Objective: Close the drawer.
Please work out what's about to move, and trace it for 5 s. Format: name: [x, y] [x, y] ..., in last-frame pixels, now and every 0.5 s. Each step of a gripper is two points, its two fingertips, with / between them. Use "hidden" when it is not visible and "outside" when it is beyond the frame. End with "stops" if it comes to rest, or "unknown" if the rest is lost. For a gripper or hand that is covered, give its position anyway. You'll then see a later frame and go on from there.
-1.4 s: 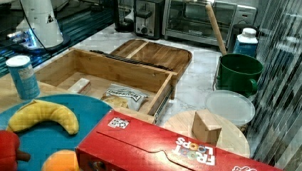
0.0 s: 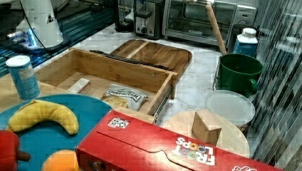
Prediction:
wooden drawer with black handle: [106, 85] [106, 85] [106, 85] [106, 85] [106, 85] [105, 86] [101, 89] [97, 94] [87, 104] [80, 112] [75, 118]
Deep River chip bag: [123, 98] [123, 98] [123, 98] [123, 98] [123, 98] [123, 99] [119, 103] [115, 107] hidden hidden hidden
small white and red box: [79, 88] [79, 88] [79, 88] [79, 88] [79, 88] [78, 89] [74, 92] [69, 96] hidden hidden hidden
black robot gripper: outside outside outside [161, 19]/[163, 19] [148, 37]/[150, 38] [133, 57]/[135, 57] [126, 61]/[128, 62] [119, 67]/[122, 68] [115, 78]/[118, 79] [111, 87]/[114, 88] [106, 94]/[109, 95]

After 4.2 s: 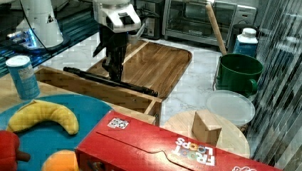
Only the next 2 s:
wooden drawer with black handle: [84, 108] [78, 114] [73, 121] [70, 123] [70, 123]
black robot gripper: [114, 82]/[117, 83] [109, 90]/[112, 91] [103, 97]/[107, 98] [101, 100]/[105, 101] [101, 100]/[105, 101]

